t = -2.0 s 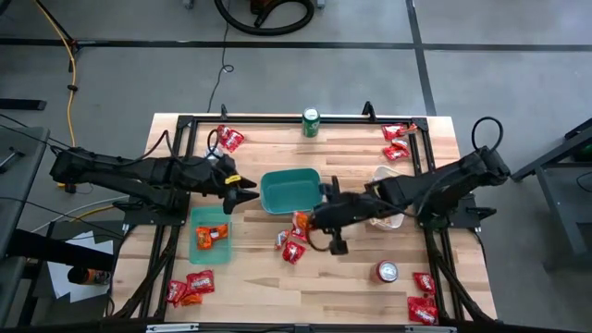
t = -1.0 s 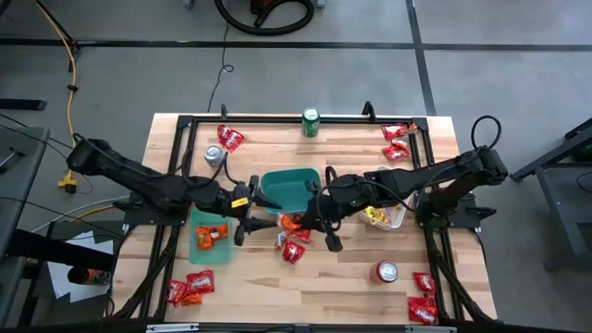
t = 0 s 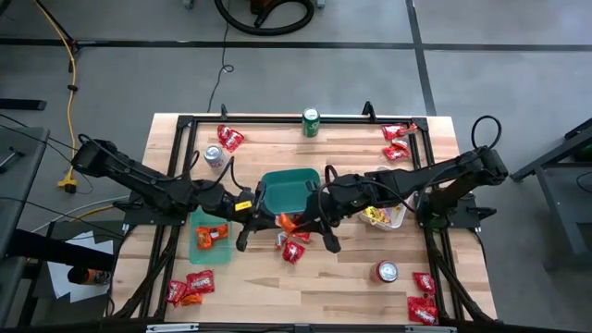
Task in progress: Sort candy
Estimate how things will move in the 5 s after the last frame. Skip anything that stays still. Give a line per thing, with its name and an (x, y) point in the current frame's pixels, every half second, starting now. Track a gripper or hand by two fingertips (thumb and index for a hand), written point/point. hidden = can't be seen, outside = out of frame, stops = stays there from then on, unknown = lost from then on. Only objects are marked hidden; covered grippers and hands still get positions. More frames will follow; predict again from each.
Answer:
orange candy packet: (286, 222) (263, 213) (219, 226) (216, 230) stops
robot's left gripper: (285, 224)/(285, 225) (265, 215)/(265, 215) (207, 229)/(207, 229) (199, 229)/(200, 233) (231, 201)/(232, 212) (242, 167)/(246, 179) (245, 154)/(251, 162) (245, 134)/(253, 140) stops
robot's right gripper: (293, 229)/(292, 225) (303, 218)/(301, 203) (316, 211)/(318, 196) (317, 212)/(318, 198) (326, 210)/(329, 197) (354, 153)/(368, 152) (391, 119)/(403, 125) (400, 130)/(407, 140) (409, 126)/(411, 137) (407, 131)/(408, 142) (408, 137)/(408, 138)

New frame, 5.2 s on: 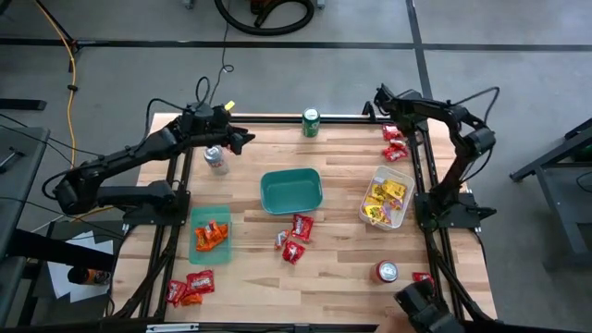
orange candy packet: hidden (408, 130) hidden hidden hidden hidden hidden (388, 141) (380, 143) (373, 144) (373, 144)
red Skittles packet: (393, 131) (393, 131) (393, 131) (393, 131) (393, 131) (393, 131) (393, 131) (386, 134) (370, 137) (361, 136) (360, 136)
orange and silver candy packet: (398, 143) (398, 143) (398, 143) (398, 143) (398, 143) (398, 143) (398, 143) (394, 147) (389, 149) stops
human hand: (383, 320)/(398, 308) (386, 329)/(403, 320) (379, 327)/(395, 319) (375, 321)/(390, 312) (375, 320)/(393, 310) (375, 320)/(396, 309) (378, 316)/(397, 305) outside outside outside outside
robot's right gripper: (411, 130)/(412, 131) (405, 132)/(405, 132) (403, 130)/(406, 137) (405, 127)/(407, 136) (401, 127)/(403, 132) (406, 125)/(406, 125) (412, 131)/(412, 131) (403, 141)/(403, 141) (373, 141)/(373, 141) (367, 139)/(369, 139) (364, 152)/(372, 143)

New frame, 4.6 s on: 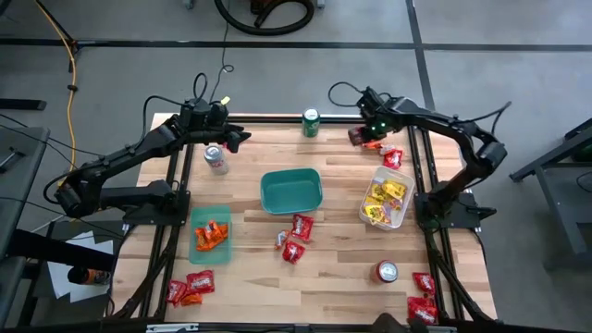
orange candy packet: (373, 144) (373, 144) (373, 144) (373, 144) (373, 144) (373, 144) (373, 144) (372, 141) (315, 162) (289, 171) (285, 171)
robot's left gripper: (244, 129)/(250, 134) (245, 126)/(252, 129) (253, 122)/(258, 123) (257, 128)/(262, 129) (245, 121)/(245, 124) (242, 126)/(243, 130) (242, 121)/(243, 124) (243, 125)/(244, 128) (246, 144)/(248, 151) (270, 162)/(266, 174) (291, 170)/(288, 183)
robot's right gripper: (364, 141)/(368, 139) (368, 149)/(375, 140) (371, 143)/(373, 140) (373, 144)/(373, 144) (355, 149)/(355, 149) (359, 151)/(366, 144) (363, 150)/(370, 142) (366, 143)/(366, 143) (316, 156)/(316, 156) (286, 168)/(286, 167) (285, 172)/(285, 172)

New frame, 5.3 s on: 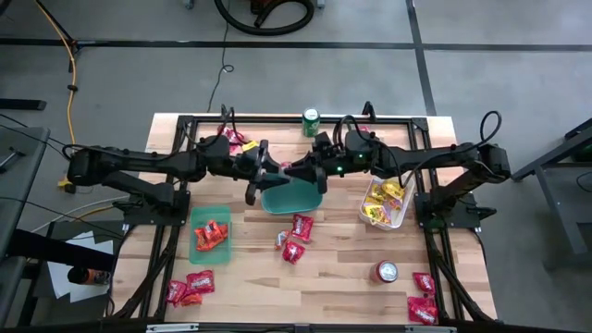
orange candy packet: (285, 170) (249, 195) (214, 219) (214, 244) (217, 250) stops
orange and silver candy packet: (281, 239) (281, 239) (281, 239) (281, 239) (281, 239) (281, 239) (281, 239) (281, 239) hidden hidden (239, 227)
robot's left gripper: (291, 174)/(290, 181) (272, 176)/(272, 176) (210, 224)/(210, 224) (206, 235)/(207, 240) (220, 210)/(223, 222) (247, 187)/(250, 199) (271, 223)/(271, 236) (275, 233)/(281, 244) (273, 238)/(281, 245) (269, 239)/(269, 239) (234, 217)/(234, 217)
robot's right gripper: (285, 171)/(285, 168) (303, 161)/(303, 148) (306, 162)/(310, 146) (308, 157)/(313, 143) (310, 165)/(314, 151) (314, 187)/(316, 177) (313, 198)/(318, 189) (331, 210)/(336, 195) (331, 208)/(336, 191) (330, 207)/(334, 190) (321, 209)/(324, 192)

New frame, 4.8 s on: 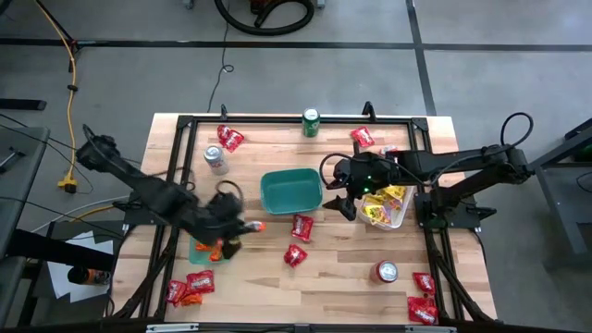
orange and silver candy packet: (254, 226) (216, 228) (207, 240) (209, 246) stops
red Skittles packet: (302, 227) (302, 227) (302, 227) (302, 227) (302, 227) (302, 227) hidden hidden hidden (325, 185) (333, 209)
robot's left gripper: (251, 228)/(251, 228) (209, 227)/(209, 228) (198, 241)/(198, 242) (203, 248)/(205, 256) (258, 204)/(259, 215) (264, 188)/(266, 199) stops
robot's right gripper: (324, 206)/(328, 189) (319, 208)/(325, 192) (316, 198)/(325, 185) (316, 205)/(323, 191) (324, 225)/(326, 211) (322, 222)/(325, 208) (300, 246)/(311, 235) (292, 233)/(308, 224) (302, 236)/(307, 232) (328, 206)/(328, 206) (339, 212)/(339, 212)

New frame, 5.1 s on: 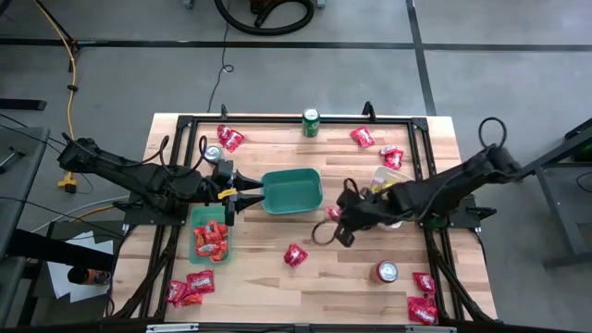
red Skittles packet: (335, 215) (307, 183) (301, 191) (294, 199) stops
orange and silver candy packet: (388, 150) (388, 150) hidden hidden (388, 150) (388, 150) (387, 150) (387, 151) (339, 147) (315, 176) (315, 190)
robot's left gripper: (264, 186)/(265, 197) (263, 184)/(265, 195) (263, 182)/(265, 193) (261, 182)/(262, 193) (263, 184)/(264, 195) (265, 154)/(270, 161) (267, 149)/(271, 156) (255, 141)/(258, 149) (246, 142)/(248, 153) (279, 173)/(277, 183) (316, 194)/(315, 206)
robot's right gripper: (338, 217)/(338, 217) (309, 187)/(309, 187) (305, 185)/(308, 181) (305, 171)/(314, 160) (371, 145)/(387, 144) (385, 147)/(399, 151) (389, 146)/(397, 154) (391, 147)/(392, 148) (341, 139)/(341, 139) (316, 171)/(316, 170) (316, 189)/(316, 189)

